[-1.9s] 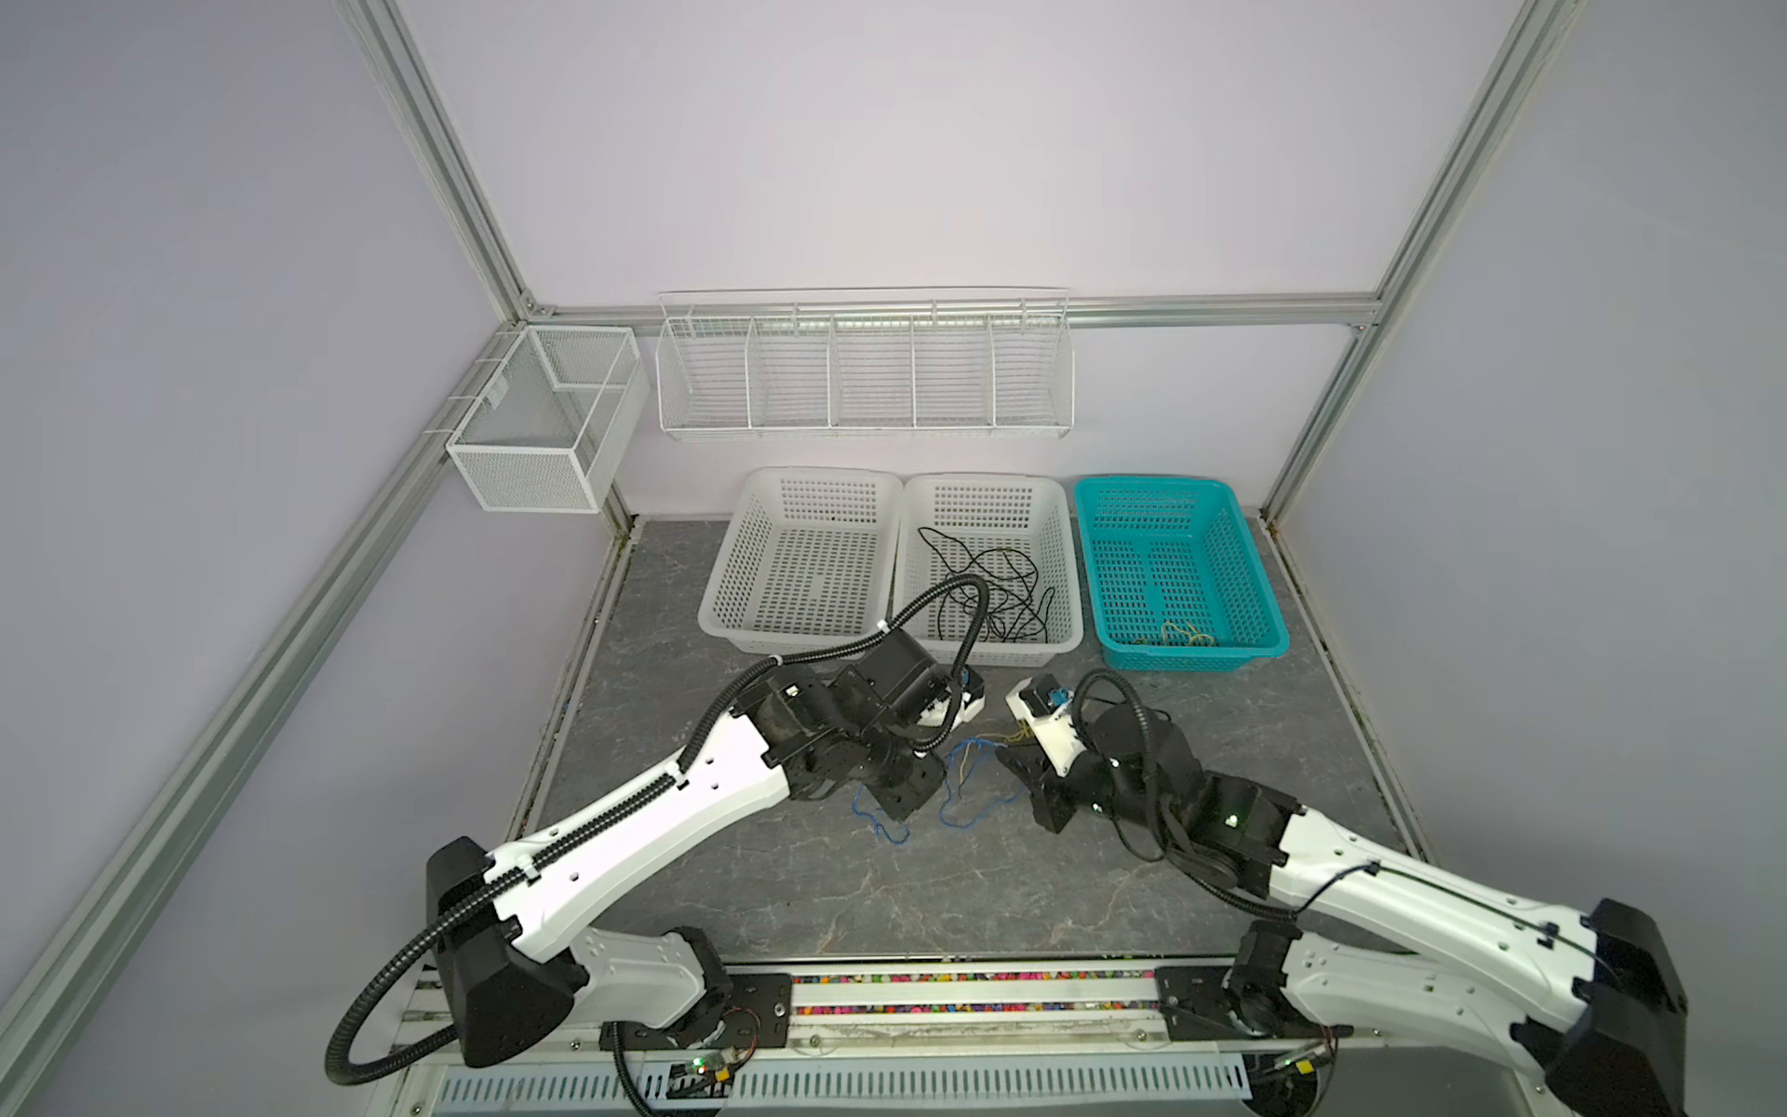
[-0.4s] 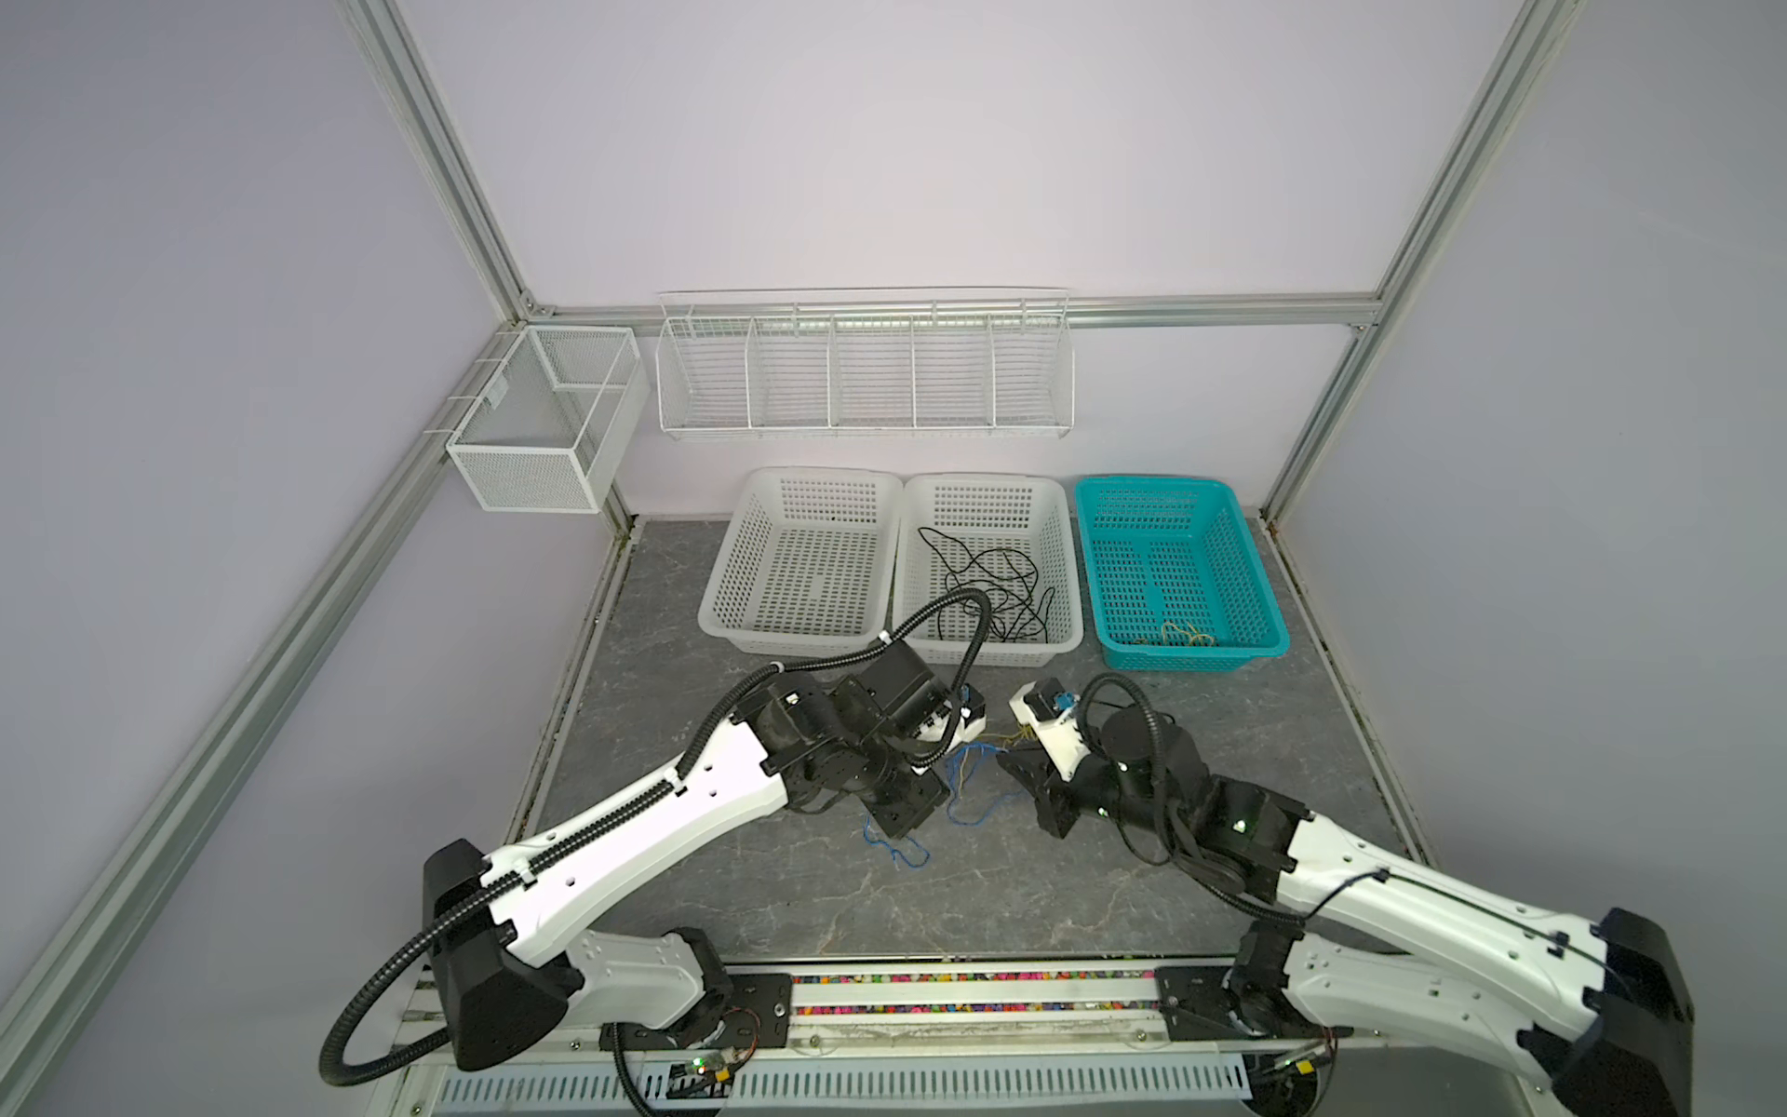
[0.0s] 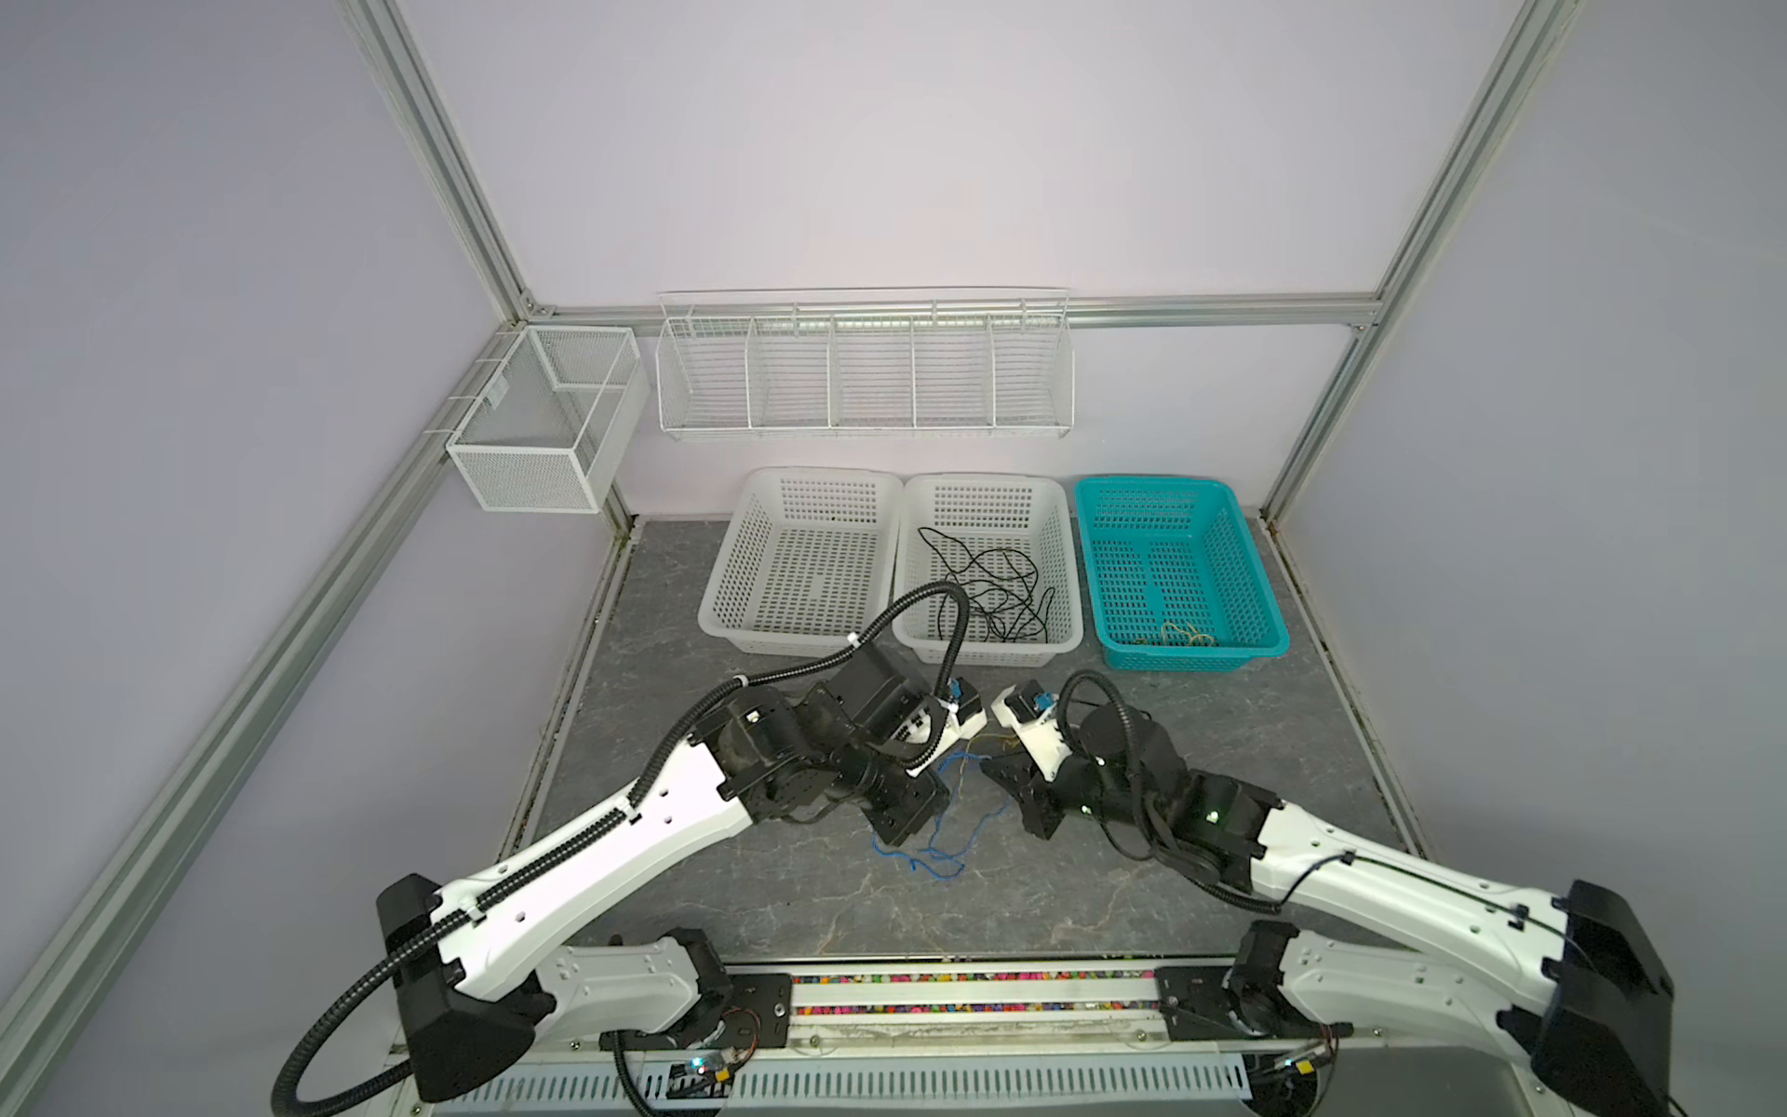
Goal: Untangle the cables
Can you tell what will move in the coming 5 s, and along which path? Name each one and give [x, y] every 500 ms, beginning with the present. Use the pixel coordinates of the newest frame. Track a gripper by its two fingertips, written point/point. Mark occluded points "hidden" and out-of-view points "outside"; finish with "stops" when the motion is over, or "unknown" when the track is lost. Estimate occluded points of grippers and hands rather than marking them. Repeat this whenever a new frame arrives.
blue cable: [927, 835] [944, 835] [871, 751] [880, 751] [889, 737] [888, 739] [886, 740] [883, 744] [880, 746] [962, 710] [964, 703]
blue cable: [966, 810] [961, 838] [905, 771] [916, 754] [930, 728] [928, 730] [927, 734] [920, 737] [970, 766] [1041, 767] [1030, 775]
yellow cable: hidden [997, 849] [961, 824] [980, 801] [978, 776] [979, 786] [971, 786] [940, 785] [955, 825] [994, 855] [1014, 868]
yellow cable: [994, 765] [986, 824] [955, 801] [969, 782] [981, 742] [987, 748] [973, 767] [940, 775] [946, 796] [992, 797] [994, 801]
robot's left gripper: [942, 803]/[944, 805] [958, 760]/[960, 762] [864, 683]/[866, 684] [864, 689]/[866, 690] [868, 671]/[870, 672] [872, 681]/[873, 682] [873, 682]/[874, 684] [872, 687]/[873, 688] [825, 688]/[827, 689] [802, 688]/[805, 688] [818, 690]/[824, 689]
robot's right gripper: [981, 768]/[983, 766] [966, 787]/[968, 784] [941, 746]/[942, 744] [953, 726]/[955, 724] [993, 757]/[1017, 731] [955, 747]/[985, 723] [917, 802]/[952, 749] [916, 770]/[923, 759] [1006, 759]/[1008, 757] [1086, 767]/[1088, 765] [1041, 785]/[1043, 784]

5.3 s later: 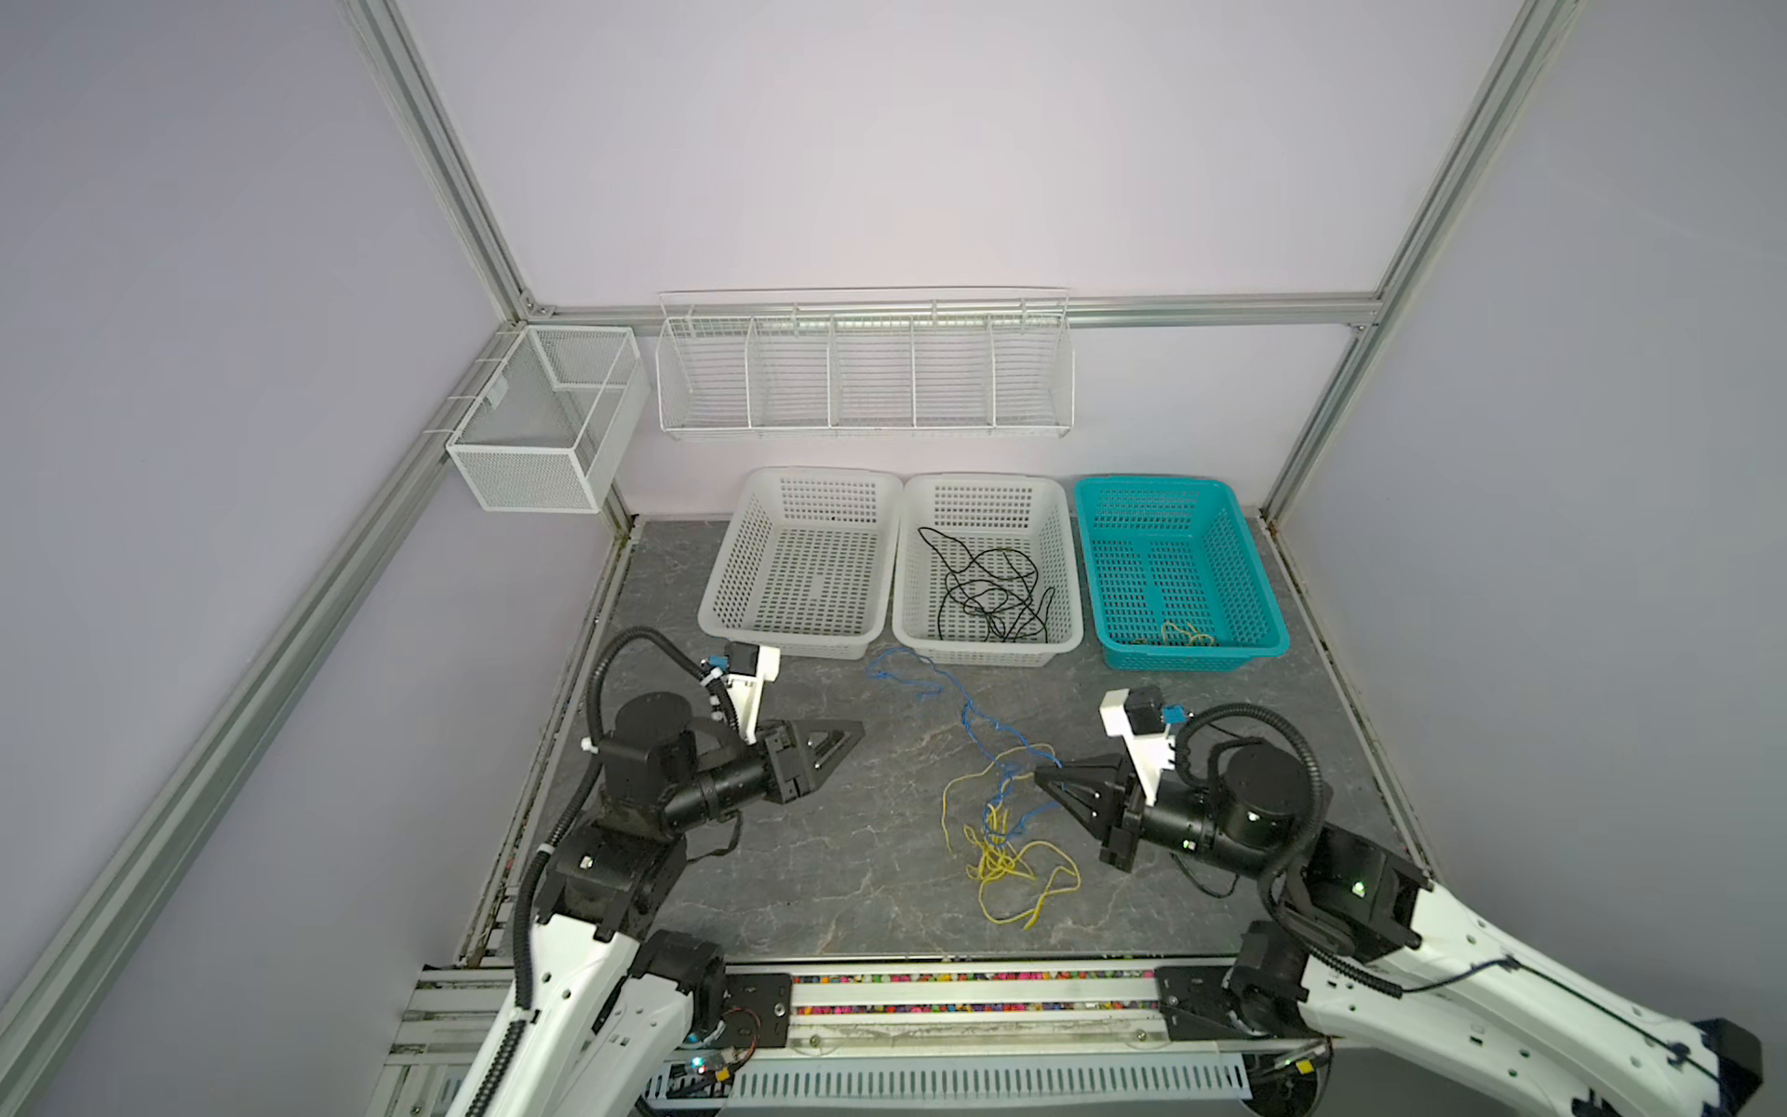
blue cable: [949, 704] [913, 687] [888, 690] [888, 687] [900, 708] [912, 724] [919, 730] [908, 722] [891, 716] [892, 715] [986, 739]
blue cable: [1011, 782] [997, 765] [997, 785] [997, 787] [995, 798] [993, 799] [987, 783] [968, 761] [966, 744] [992, 738] [1068, 742]
yellow cable: [988, 804] [963, 801] [963, 818] [966, 829] [954, 826] [941, 822] [929, 814] [928, 798] [932, 801] [939, 788] [985, 774]
robot's left gripper: [841, 729]/[860, 729] [894, 783]/[909, 790] [909, 745]/[923, 758] [918, 738]/[924, 746] [917, 761]/[918, 761] [912, 781]/[914, 782] [896, 775]/[899, 776] [877, 758]/[880, 759] [879, 758]/[881, 759] [863, 763]/[865, 764] [861, 774]/[864, 775]
robot's right gripper: [1035, 775]/[1036, 773] [1026, 742]/[1025, 741] [1029, 762]/[1028, 761] [1028, 768]/[1027, 766] [1041, 754]/[1040, 753] [1034, 766]/[1035, 765] [1030, 756]/[1032, 755] [993, 783]/[1014, 773] [958, 757]/[971, 759] [1026, 734]/[1027, 734] [1158, 717]/[1160, 717]

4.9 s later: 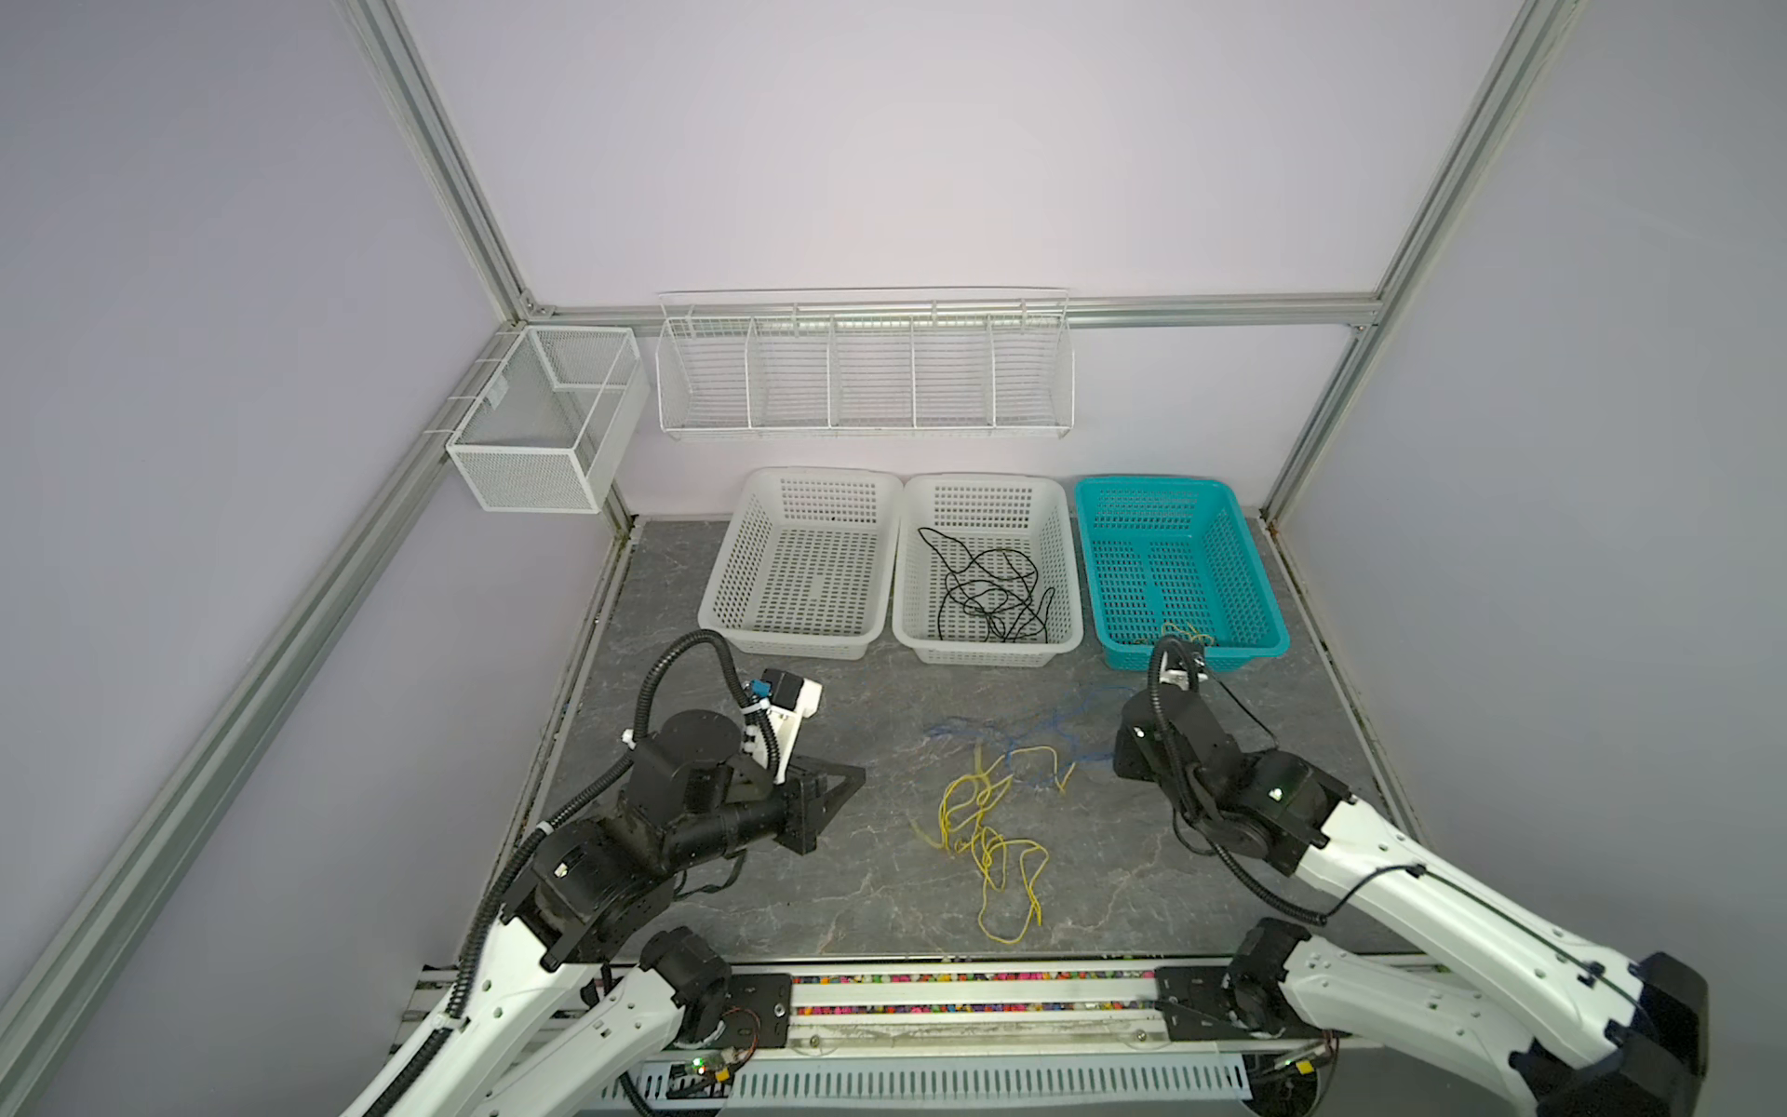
blue cable: [986, 740] [977, 764] [943, 836] [916, 894] [923, 924] [923, 941] [922, 955] [921, 967] [919, 955] [916, 890] [923, 868]
blue cable: [1064, 740] [1077, 752] [1069, 775] [1058, 797] [1051, 805] [1047, 809] [1044, 811] [1032, 825] [1002, 880] [1016, 891] [1022, 847]
yellow cable: [988, 790] [980, 735] [983, 723] [983, 723] [983, 723] [983, 723] [983, 723] [983, 723] [983, 723] [983, 735] [977, 743]
robot's left gripper: [861, 774]/[863, 775] [876, 772]/[885, 775] [898, 772]/[920, 781] [946, 865]/[957, 879] [938, 887]/[949, 907] [941, 905]/[947, 924] [939, 936]/[940, 938] [955, 928]/[955, 930] [962, 913]/[963, 915] [933, 828]/[935, 830] [935, 800]/[936, 801]
robot's right gripper: [1138, 719]/[1140, 719] [1112, 715]/[1114, 715] [1089, 731]/[1091, 730] [1068, 749]/[1069, 747] [1062, 754]/[1063, 752] [1056, 756]/[1057, 755] [1054, 758]/[1055, 756] [1022, 763]/[1023, 761] [974, 814]/[975, 811] [1011, 830]/[1012, 827] [984, 837]/[985, 834]

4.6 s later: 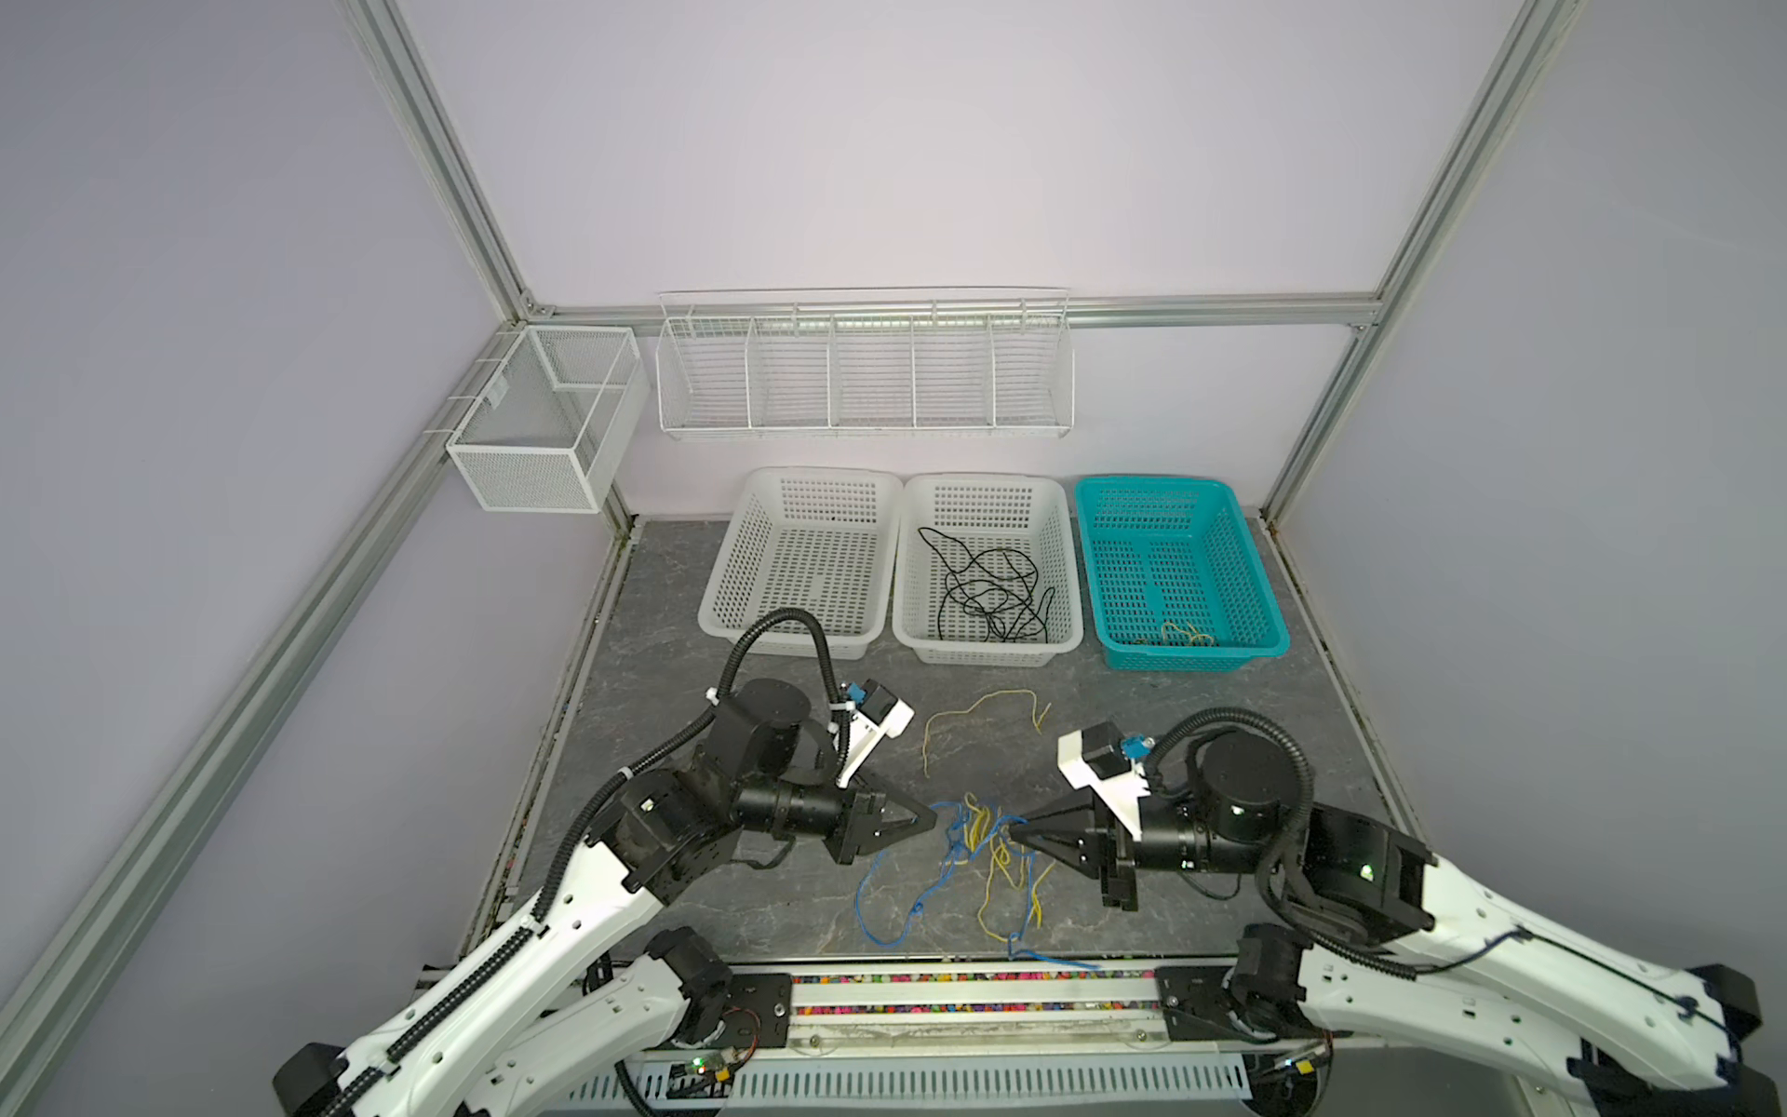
blue cable: [916, 877] [925, 866] [919, 853] [902, 841] [904, 836] [907, 825] [905, 827] [902, 836] [900, 844] [888, 851] [885, 837]
blue cable: [1019, 894] [1023, 836] [1029, 785] [1038, 761] [1038, 744] [1019, 726] [989, 720] [956, 715] [923, 710] [904, 715] [908, 746]
yellow cable: [983, 737] [976, 744] [969, 754] [966, 758] [972, 757] [962, 757] [951, 765] [941, 777] [932, 788] [923, 813] [907, 820]
robot's left gripper: [930, 817]/[932, 819] [938, 799]/[940, 800] [924, 806]/[925, 807] [900, 794]/[902, 795] [909, 786]/[909, 787] [906, 777]/[907, 777] [910, 765]/[910, 766] [909, 779]/[910, 780] [916, 780]/[917, 780] [909, 779]/[910, 779] [894, 768]/[895, 768]
robot's right gripper: [1010, 835]/[1010, 832] [985, 828]/[985, 825] [1037, 746]/[1039, 744] [1066, 736]/[1067, 736] [1063, 737]/[1096, 727] [1106, 706]/[1136, 718] [949, 724]/[984, 748] [920, 719]/[924, 722] [887, 744]/[890, 743] [893, 798]/[895, 796] [948, 813]/[950, 811]

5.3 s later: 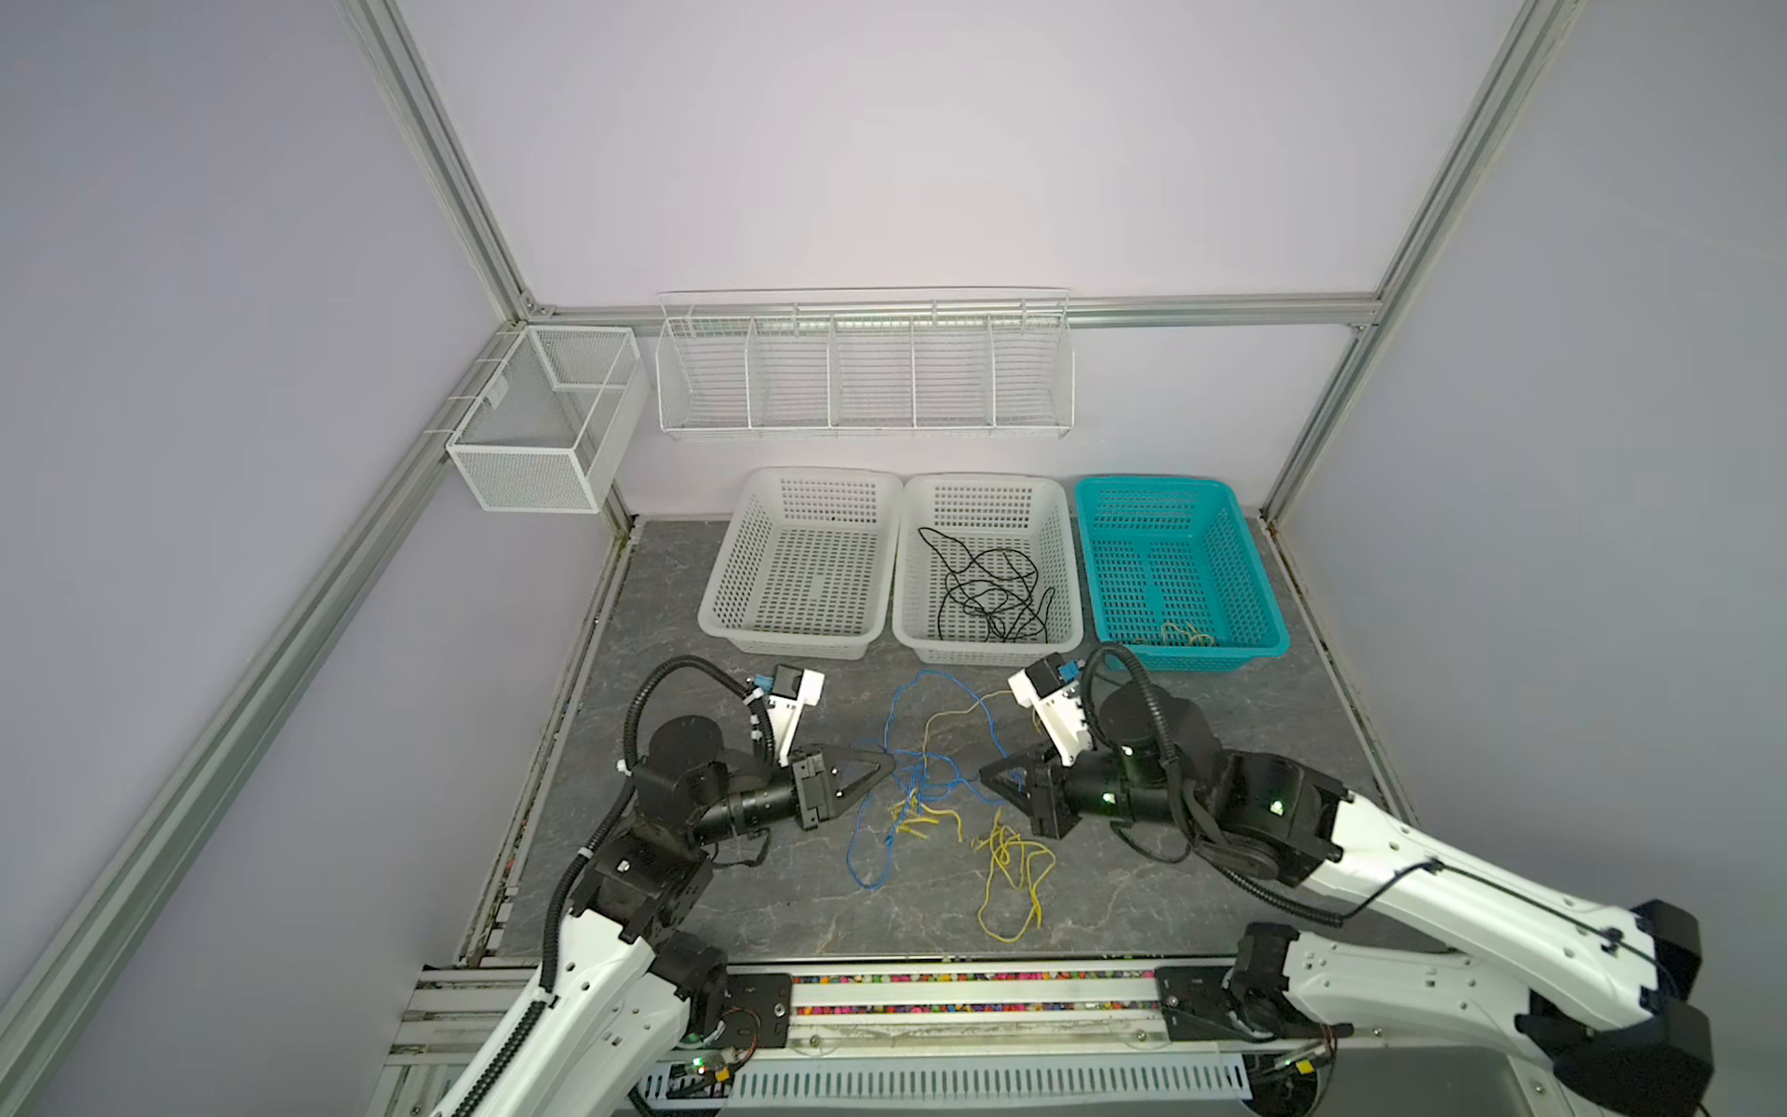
blue cable: [891, 813] [889, 809] [888, 806] [888, 803] [881, 797] [875, 759] [857, 749] [847, 757] [828, 765] stops
blue cable: [944, 729] [920, 732] [905, 734] [901, 732] [931, 750] [949, 777] [987, 746] [1048, 709] [1139, 741] [1093, 728] [985, 672]
yellow cable: [935, 785] [913, 794] [908, 798] [922, 796] [941, 800] [921, 755] [956, 729] [965, 732] [953, 742] [896, 774] [877, 785]
robot's left gripper: [888, 761]/[890, 761] [886, 752]/[886, 752] [885, 746]/[887, 746] [886, 743]/[887, 743] [877, 746]/[878, 746] [842, 705]/[843, 705] [827, 702]/[829, 702] [827, 722]/[829, 722] [799, 733]/[802, 732] [801, 734]/[803, 733] [801, 715]/[804, 715]
robot's right gripper: [983, 775]/[984, 774] [969, 763]/[970, 763] [930, 768]/[932, 767] [904, 784]/[906, 782] [971, 786]/[974, 785] [994, 812]/[997, 811] [1047, 776]/[1049, 776] [1081, 719]/[1083, 719] [1220, 707]/[1222, 709] [1215, 709]/[1217, 710] [1048, 615]/[1051, 615]

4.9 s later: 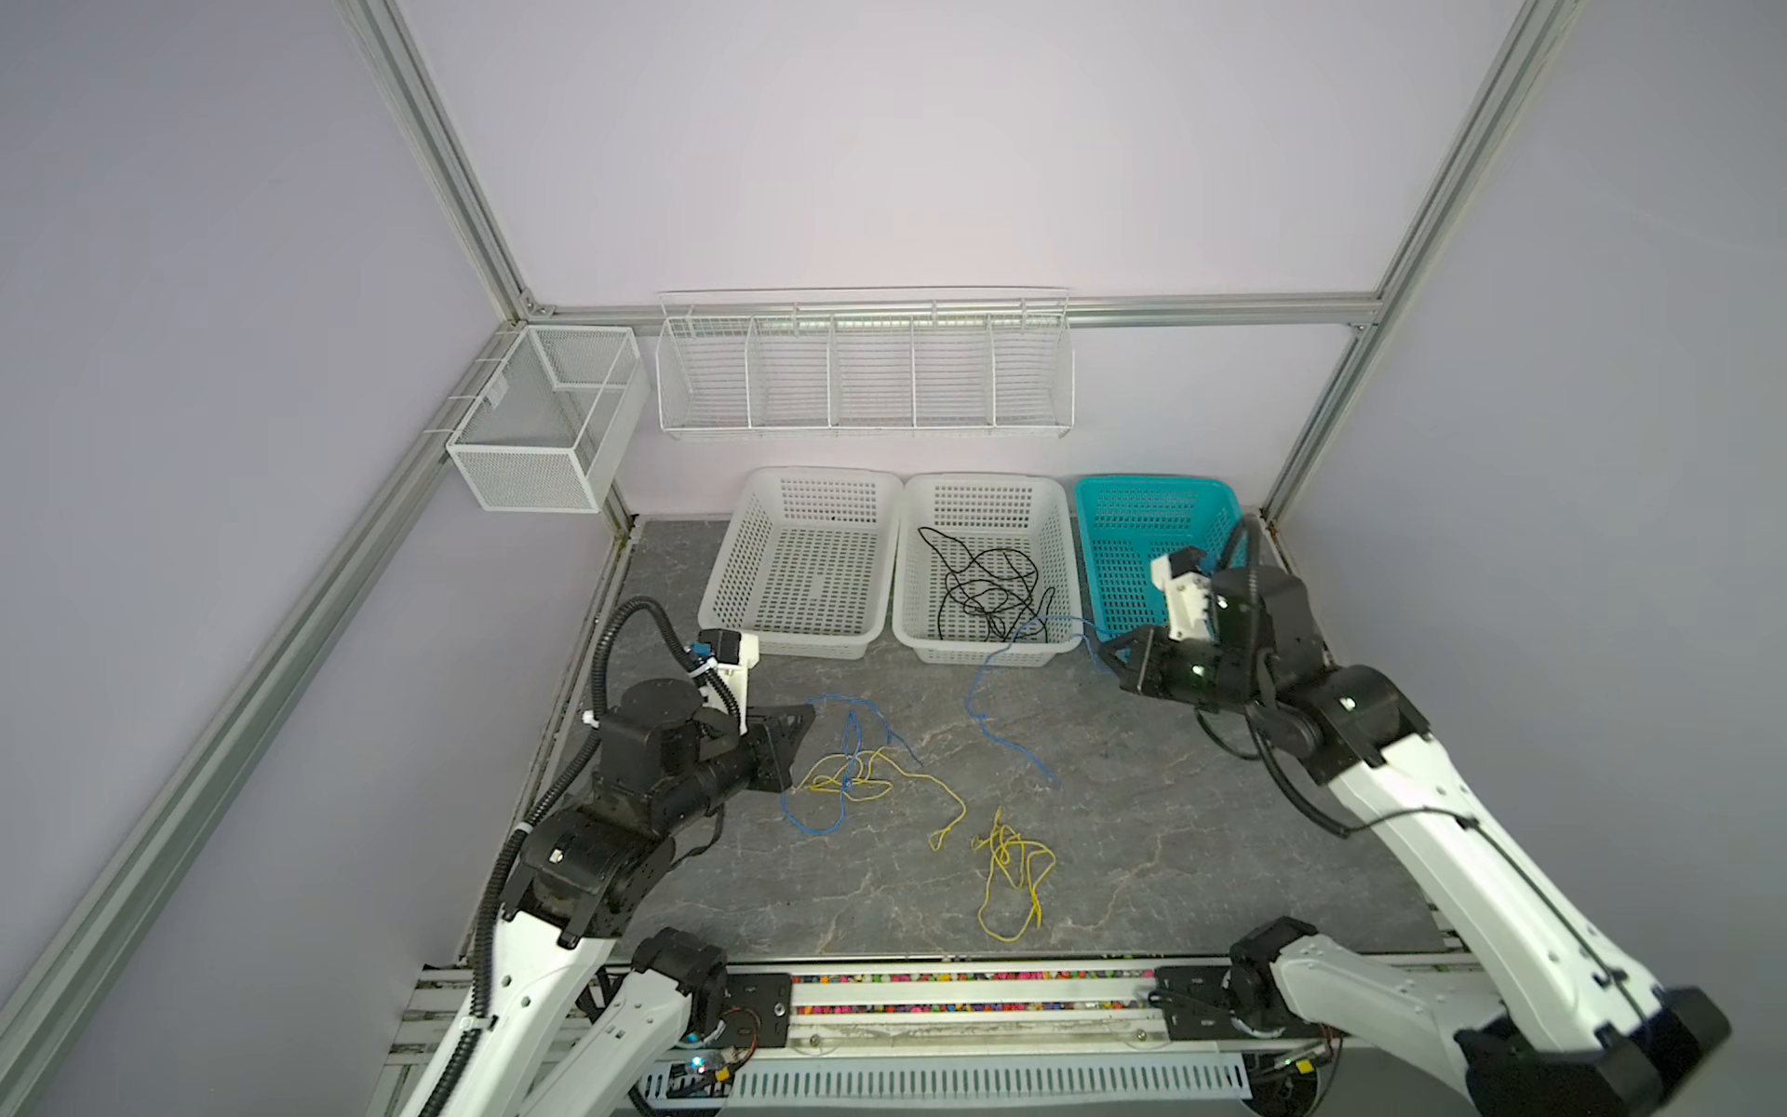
blue cable: [835, 760] [824, 761] [818, 762] [816, 762] [813, 750] [808, 632] [799, 595] stops
blue cable: [1016, 690] [899, 623] [822, 591] [813, 591] stops
robot's left gripper: [808, 713]/[811, 713] [777, 728]/[779, 728] [774, 729]/[777, 729] [772, 729]/[776, 730] [774, 716]/[777, 716] [765, 610]/[768, 610] [742, 517]/[745, 516] [761, 518]/[767, 517] [762, 527]/[794, 521] [743, 566]/[790, 546] [783, 703]/[827, 682]
robot's right gripper: [1100, 651]/[1102, 651] [923, 536]/[926, 536] [875, 553]/[877, 553] [853, 548]/[873, 547] [861, 522]/[910, 515] [1017, 616]/[1071, 597] [1111, 731]/[1163, 709] [1124, 799]/[1178, 783] [1103, 813]/[1157, 801] [1039, 854]/[1094, 835] [1031, 863]/[1068, 856]

